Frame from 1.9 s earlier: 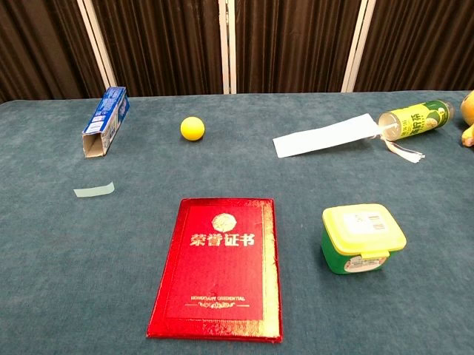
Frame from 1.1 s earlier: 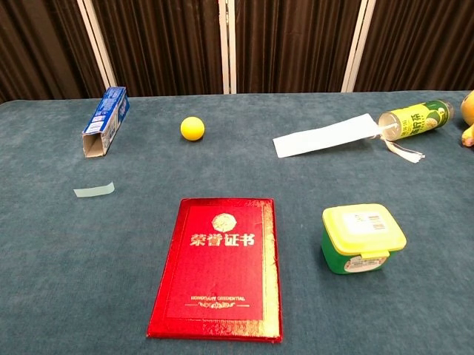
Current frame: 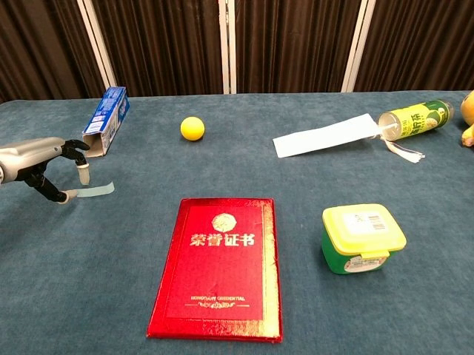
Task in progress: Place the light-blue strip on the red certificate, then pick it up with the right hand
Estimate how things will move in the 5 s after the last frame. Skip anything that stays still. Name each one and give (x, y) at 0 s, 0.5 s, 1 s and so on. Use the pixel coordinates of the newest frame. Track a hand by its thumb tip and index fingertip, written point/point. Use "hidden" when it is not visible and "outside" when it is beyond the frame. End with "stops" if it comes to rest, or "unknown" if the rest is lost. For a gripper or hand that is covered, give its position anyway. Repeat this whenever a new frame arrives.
light-blue paper strip: (94, 191) (96, 190) (95, 192) (133, 169) (207, 183) (218, 214) (211, 248) stops
left robot hand: (76, 193)/(85, 183) (78, 189)/(82, 186) (78, 189)/(81, 187) (117, 164)/(121, 161) (190, 172)/(195, 171) (203, 202)/(207, 200) (173, 240)/(203, 201) (150, 208)/(193, 121) outside outside outside
right robot hand: outside outside outside outside outside outside outside outside outside (312, 177)/(264, 193) (268, 199)/(230, 215)

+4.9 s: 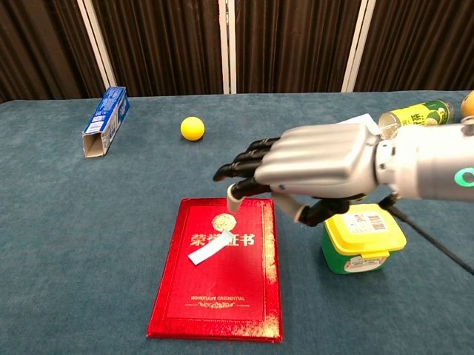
light-blue paper strip: (211, 248) (211, 248) (211, 248) (214, 242) (221, 231) (224, 225) (222, 226) (221, 228) (218, 234) stops
right robot hand: (273, 195)/(233, 211) (249, 218)/(220, 233) (249, 219)/(224, 232) (254, 221)/(232, 235) (256, 221)/(234, 236) (253, 219)/(232, 234) (248, 218)/(228, 232) (245, 220)/(226, 231) (244, 221)/(227, 234) (245, 221)/(228, 232) (241, 181)/(218, 195)

